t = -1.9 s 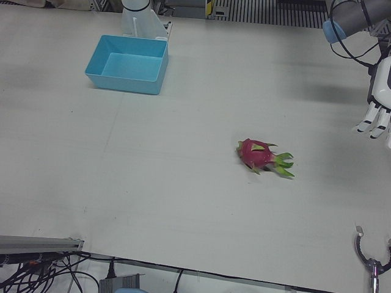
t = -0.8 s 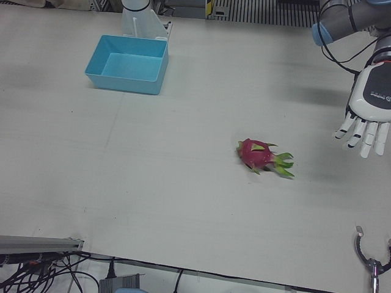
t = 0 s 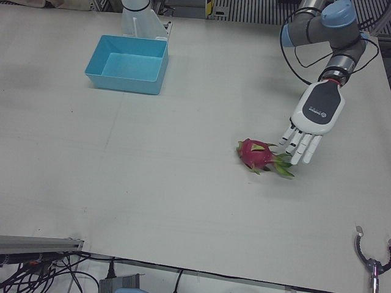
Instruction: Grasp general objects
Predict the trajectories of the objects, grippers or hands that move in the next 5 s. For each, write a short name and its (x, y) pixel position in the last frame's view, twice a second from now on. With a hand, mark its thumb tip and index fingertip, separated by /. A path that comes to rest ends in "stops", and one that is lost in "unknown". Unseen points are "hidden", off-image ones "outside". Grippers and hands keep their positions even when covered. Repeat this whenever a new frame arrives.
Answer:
white five-fingered robot hand: (318, 126)/(305, 162) (291, 125)/(278, 161) (288, 128)/(278, 166) (282, 134)/(273, 171) (276, 140)/(267, 177) (275, 142)/(267, 178) (275, 142)/(266, 178) (274, 143)/(264, 179) (273, 143)/(263, 179) (270, 144)/(256, 178) (267, 144)/(251, 176)

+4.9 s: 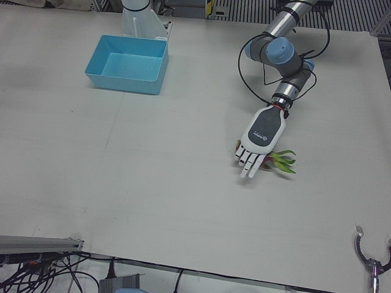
pink dragon fruit: (261, 154) (262, 153) (262, 151) (263, 150) (260, 146) (251, 134) (237, 117) (203, 89) (168, 60) (133, 31) (119, 23)
white five-fingered robot hand: (267, 144)/(250, 177) (267, 144)/(253, 174) (267, 144)/(255, 171) (266, 145)/(258, 167) (263, 141)/(254, 164) (257, 134)/(245, 155) (249, 125)/(230, 141) (212, 99)/(191, 110) (173, 71)/(151, 77) (135, 44)/(111, 45) (120, 37)/(96, 35)

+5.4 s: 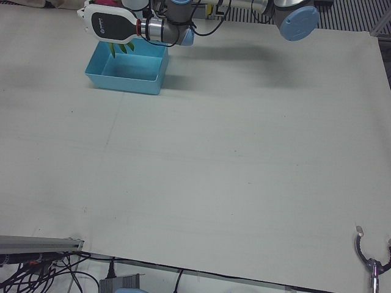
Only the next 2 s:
pink dragon fruit: (111, 20) (121, 20) (131, 21) (128, 38) (123, 57)
white five-fingered robot hand: (111, 34)/(87, 31) (121, 35)/(96, 30) (132, 36)/(104, 29) (137, 41)/(101, 32) (140, 45)/(97, 34)

